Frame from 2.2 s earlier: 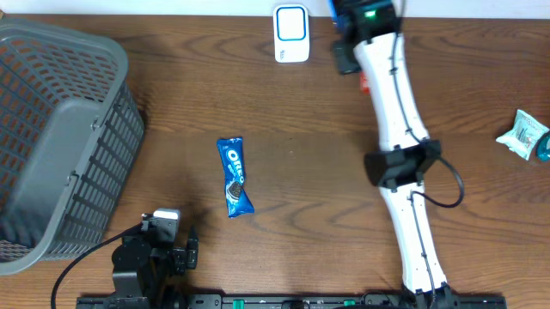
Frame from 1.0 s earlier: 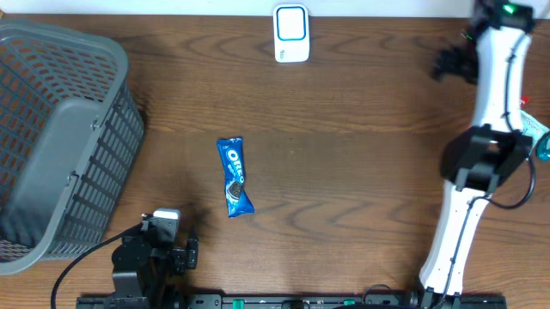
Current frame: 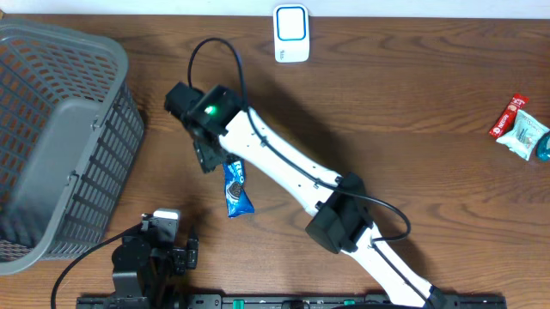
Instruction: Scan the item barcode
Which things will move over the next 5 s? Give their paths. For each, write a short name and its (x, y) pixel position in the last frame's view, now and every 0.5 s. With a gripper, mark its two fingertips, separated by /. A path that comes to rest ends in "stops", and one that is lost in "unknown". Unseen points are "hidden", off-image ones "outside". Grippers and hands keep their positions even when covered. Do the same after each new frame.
blue Oreo cookie pack: (235, 177) (235, 177) (239, 177) (251, 177) (259, 170) (264, 157) (271, 145) (283, 140) (299, 146) (305, 137) (305, 136)
robot's left gripper: (148, 222)/(191, 227) (138, 223)/(182, 226) (137, 223)/(180, 226) (133, 205)/(178, 207) (142, 171)/(190, 179) (157, 169)/(201, 179) (157, 171)/(201, 179) (157, 171)/(201, 179) (157, 171)/(201, 179) (169, 171)/(211, 183) (169, 171)/(211, 183)
robot's right gripper: (216, 163)/(249, 151) (218, 170)/(240, 162) (230, 170)/(246, 165) (268, 174)/(269, 174) (266, 162)/(267, 162) (264, 160)/(264, 159) (262, 134)/(263, 134) (274, 132)/(274, 132) (286, 136)/(286, 136) (294, 125)/(294, 125) (294, 124)/(294, 124)

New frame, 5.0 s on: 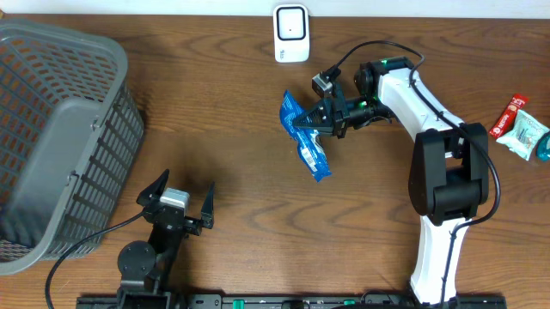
blue Oreo cookie pack: (305, 136) (309, 117) (303, 56) (296, 39) (293, 30) (292, 26) (292, 27) (291, 26) (380, 51) (476, 87) (497, 124)
robot's left gripper: (169, 171)/(211, 183) (166, 171)/(209, 182) (143, 175)/(187, 174) (135, 179)/(177, 172) stops
robot's right gripper: (294, 124)/(294, 124) (296, 112)/(296, 112) (297, 40)/(298, 40) (289, 3)/(290, 3) outside outside outside outside (371, 7)/(372, 7) (491, 73)/(491, 74) (517, 116)/(518, 116)

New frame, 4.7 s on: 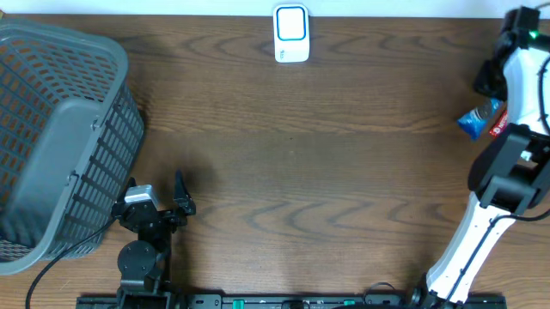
blue Oreo cookie pack: (489, 109) (503, 134) (498, 130) stops
robot's right gripper: (503, 94)/(503, 95) (513, 115)/(527, 122) (482, 75)/(525, 94) (491, 32)/outside outside (512, 160)/outside (448, 156)/(514, 158) (421, 163)/(476, 166) (410, 173)/(460, 175) stops

